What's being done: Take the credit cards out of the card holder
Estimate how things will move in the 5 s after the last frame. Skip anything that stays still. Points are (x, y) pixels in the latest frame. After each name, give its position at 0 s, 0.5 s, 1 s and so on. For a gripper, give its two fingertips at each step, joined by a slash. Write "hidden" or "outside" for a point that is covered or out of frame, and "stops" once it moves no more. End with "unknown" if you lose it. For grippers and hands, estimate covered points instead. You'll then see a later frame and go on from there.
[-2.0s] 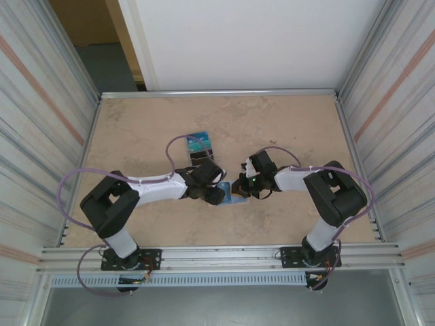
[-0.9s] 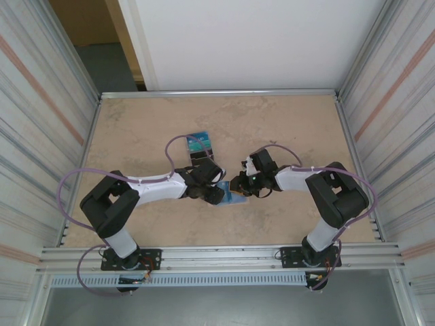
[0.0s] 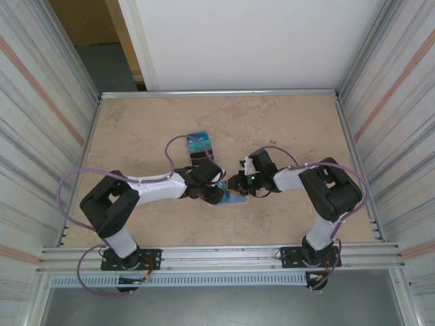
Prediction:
blue credit card: (224, 192) (224, 192) (227, 191) (228, 190) (229, 190) (230, 190) (231, 190) (232, 189) (240, 183) (234, 169) (222, 159)
robot's left gripper: (211, 191)/(220, 196) (211, 191)/(220, 195) (210, 190)/(219, 195) (206, 184)/(221, 192) (206, 182)/(225, 192) (206, 181)/(225, 192) (207, 182)/(226, 192) (206, 180)/(226, 191) (201, 165)/(222, 176) (185, 148)/(203, 158) (196, 144)/(205, 161)
robot's right gripper: (226, 187)/(228, 189) (228, 188)/(228, 188) (233, 187)/(234, 187) (234, 185)/(234, 185) (235, 185)/(235, 185) (236, 186)/(236, 186) (232, 187)/(234, 188) (234, 184)/(234, 184) (242, 179)/(242, 179) (238, 167)/(238, 167) (224, 153)/(224, 153)

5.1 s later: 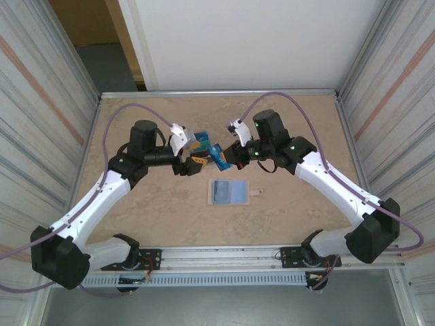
blue credit card: (220, 157) (217, 165) (212, 161) (207, 157) (206, 151) (205, 146) (209, 149) (215, 157) (212, 152) (205, 144) (199, 135)
robot's left gripper: (199, 145)/(206, 161) (210, 159)/(211, 162) (212, 163)/(212, 164) (199, 157)/(199, 157) (199, 150)/(199, 150) (197, 146)/(198, 146) (191, 139)/(200, 152) (205, 140)/(210, 153) (214, 152)/(215, 159) (212, 153)/(212, 154) (196, 132)/(196, 132)
robot's right gripper: (221, 153)/(221, 153) (217, 161)/(217, 161) (216, 164)/(222, 155) (223, 163)/(233, 153) (214, 148)/(220, 141) (211, 144)/(211, 144) (217, 151)/(217, 151) (221, 157)/(221, 157) (220, 160)/(220, 159) (221, 160)/(226, 152) (224, 153)/(240, 143)

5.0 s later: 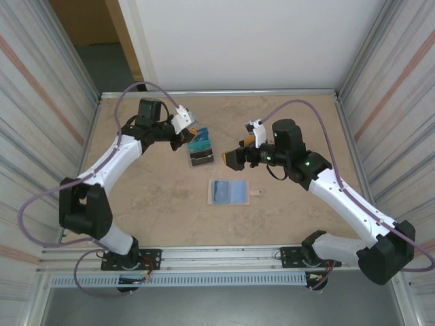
robot's left gripper: (196, 132)/(197, 132) (195, 127)/(195, 127) (197, 132)/(197, 133) (200, 134)/(200, 134) (202, 132)/(202, 133) (198, 128)/(202, 135) (185, 116)/(199, 134) (155, 143)/(179, 149) (145, 155)/(169, 153) (147, 157)/(170, 155) (148, 157)/(171, 155)
robot's right gripper: (224, 153)/(240, 143) (229, 146)/(248, 139) (235, 140)/(256, 135) (241, 136)/(263, 133) (246, 137)/(268, 134) (248, 140)/(271, 139) (236, 157)/(255, 157) (219, 183)/(229, 181) (215, 194)/(225, 192) (213, 195)/(223, 193) (217, 195)/(221, 194)

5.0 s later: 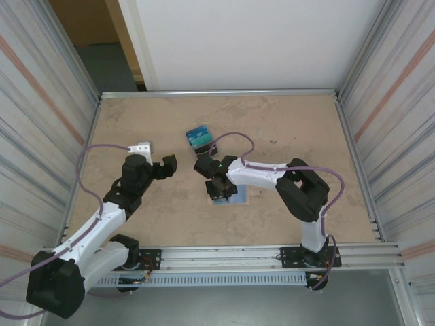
robot's left gripper: (148, 157)/(171, 155) (154, 154)/(178, 155) (158, 154)/(182, 157) (170, 164)/(194, 171) (186, 176)/(207, 188) (193, 174)/(213, 186) stops
robot's right gripper: (217, 195)/(221, 194) (221, 196)/(225, 195) (235, 191)/(240, 191) (244, 183)/(251, 184) (228, 184)/(232, 185) (228, 190)/(231, 190) (226, 188)/(229, 188) (228, 190)/(229, 191) stops

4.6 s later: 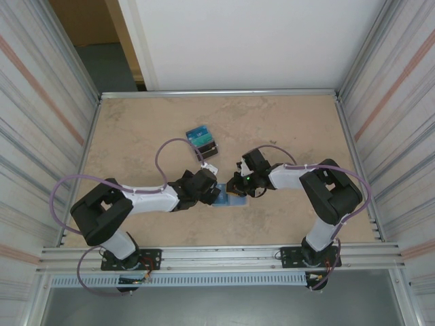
blue credit card: (220, 194) (219, 194) (219, 194) (221, 194) (222, 194) (226, 194) stops
robot's left gripper: (194, 176)/(214, 188) (194, 176)/(214, 188) (193, 176)/(213, 189) (194, 176)/(214, 188) (195, 176)/(215, 188) (194, 176)/(214, 189) (194, 175)/(214, 189) (202, 173)/(220, 188) stops
robot's right gripper: (226, 190)/(227, 191) (224, 190)/(226, 191) (224, 190)/(225, 190) (226, 190)/(226, 190) (229, 190)/(229, 190) (232, 190)/(232, 190) (234, 189)/(234, 189) (234, 188)/(235, 189) (235, 188)/(235, 188) (236, 187)/(236, 187) (230, 185)/(233, 186)

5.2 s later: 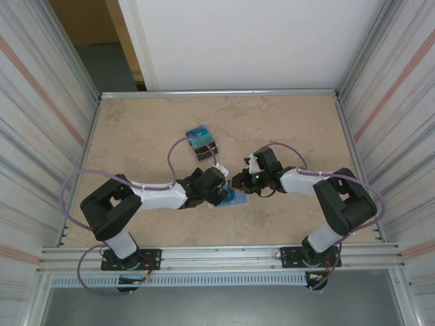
blue credit card: (228, 192) (232, 187) (235, 182) (236, 177) (228, 177) (225, 179) (221, 176) (215, 164) (214, 157) stops
robot's left gripper: (204, 175)/(222, 189) (204, 175)/(222, 189) (201, 169)/(220, 185) (190, 150)/(210, 164) (211, 162)/(219, 179) (221, 177)/(222, 181) (221, 177)/(221, 177) (210, 165)/(211, 166) (208, 157)/(209, 157) (211, 159)/(211, 159) (206, 150)/(213, 162)
robot's right gripper: (230, 185)/(233, 186) (232, 187)/(232, 187) (243, 183)/(243, 183) (238, 173)/(239, 172) (228, 171)/(228, 171) (225, 176)/(225, 176) (225, 171)/(230, 166) (230, 161)/(237, 157) (220, 160)/(223, 155) (218, 158)/(218, 158) (222, 161)/(222, 161)

